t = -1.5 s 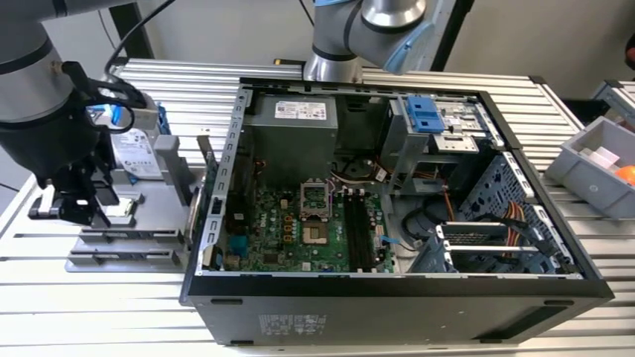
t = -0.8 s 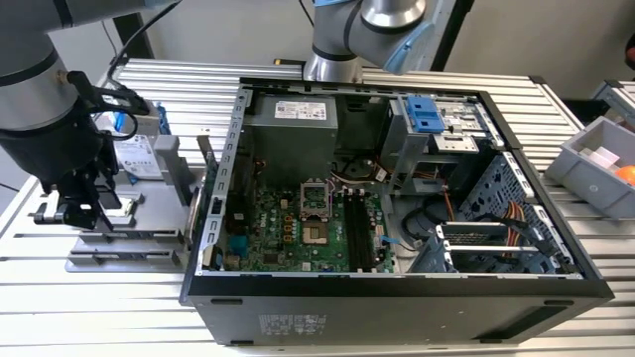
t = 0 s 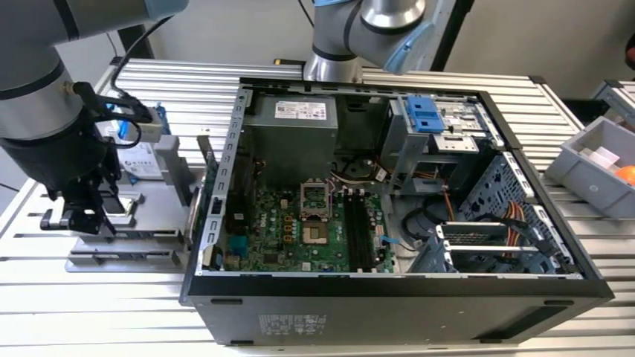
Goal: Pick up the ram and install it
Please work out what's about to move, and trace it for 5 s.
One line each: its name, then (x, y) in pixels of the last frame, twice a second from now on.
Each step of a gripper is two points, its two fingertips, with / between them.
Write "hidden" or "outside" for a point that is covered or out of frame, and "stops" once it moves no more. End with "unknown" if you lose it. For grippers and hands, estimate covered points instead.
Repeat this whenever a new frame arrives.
gripper: (118, 193)/(97, 248) (119, 196)/(98, 252) (120, 200)/(99, 256) (121, 204)/(100, 260) (122, 207)/(101, 263) (123, 210)/(102, 266) (124, 212)/(104, 268) (126, 215)/(105, 271) (127, 217)/(107, 273) (129, 220)/(108, 275) (130, 222)/(110, 277)

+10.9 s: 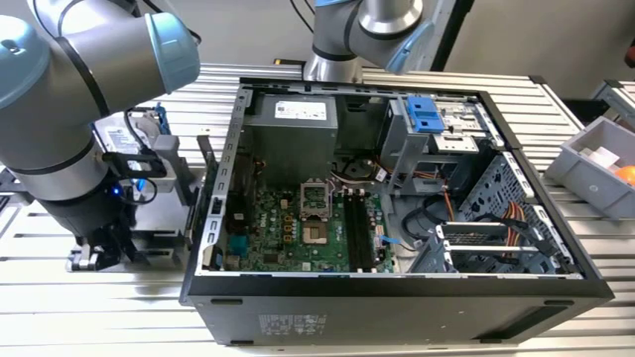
gripper: (133, 229)/(113, 282) (127, 258)/(127, 258) (127, 258)/(127, 258) (127, 258)/(127, 258) (127, 258)/(127, 258) (126, 258)/(126, 258) (126, 257)/(126, 257) (126, 257)/(126, 257) stops

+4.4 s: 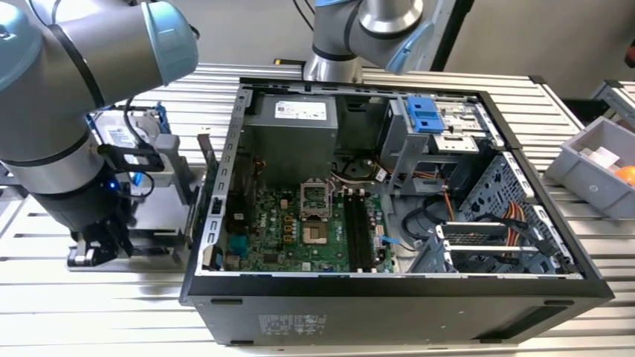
RAM stick: (119, 251) (118, 250) (117, 248) (116, 247) (115, 245) (114, 243) (113, 241) (111, 239) (110, 237) (108, 235) (106, 232)
gripper: (124, 255)/(124, 255) (123, 253)/(123, 253) (122, 252)/(122, 252) (121, 251)/(121, 251) (120, 249)/(120, 249) (118, 247)/(118, 247) (117, 245)/(117, 245) (115, 243)/(115, 243) (113, 241)/(113, 241) (111, 239)/(111, 239) (109, 237)/(109, 237)

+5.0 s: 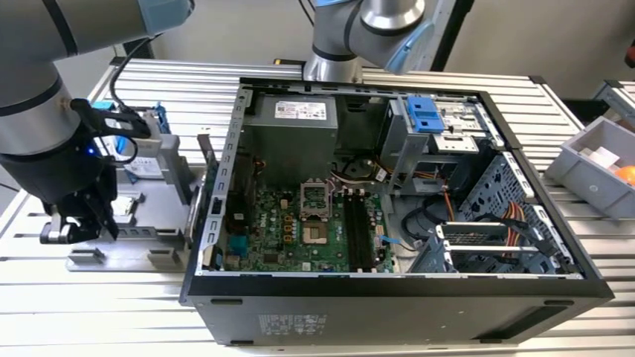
RAM stick: (106, 232) (105, 230) (103, 228) (101, 225) (99, 223) (97, 220) (94, 217) (92, 214) (88, 209) (84, 203) (81, 200)
gripper: (109, 237)/(109, 237) (107, 234)/(107, 234) (105, 232)/(105, 232) (103, 230)/(103, 230) (101, 227)/(101, 227) (99, 224)/(99, 224) (96, 221)/(96, 221) (94, 218)/(94, 218) (89, 211)/(89, 211) (86, 208)/(86, 208) (83, 204)/(83, 204)

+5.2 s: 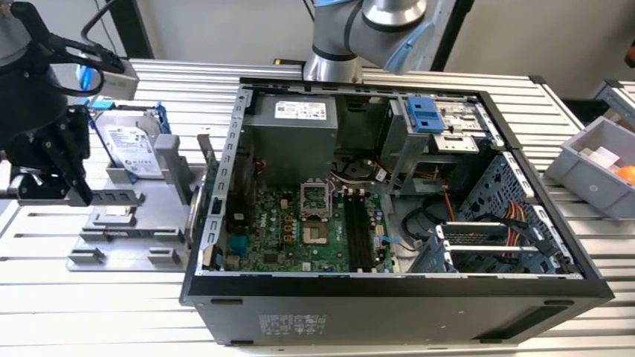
RAM stick: (79, 198) (75, 194) (72, 190) (67, 185) (64, 182) (61, 179) (58, 176) (54, 172) (50, 168) (47, 165) (45, 163)
gripper: (82, 202)/(82, 202) (78, 198)/(78, 198) (75, 193)/(75, 193) (72, 190)/(72, 190) (70, 187)/(70, 187) (67, 183)/(67, 183) (65, 180)/(65, 180) (63, 177)/(63, 177) (60, 174)/(60, 174) (56, 169)/(56, 169) (53, 165)/(53, 165)

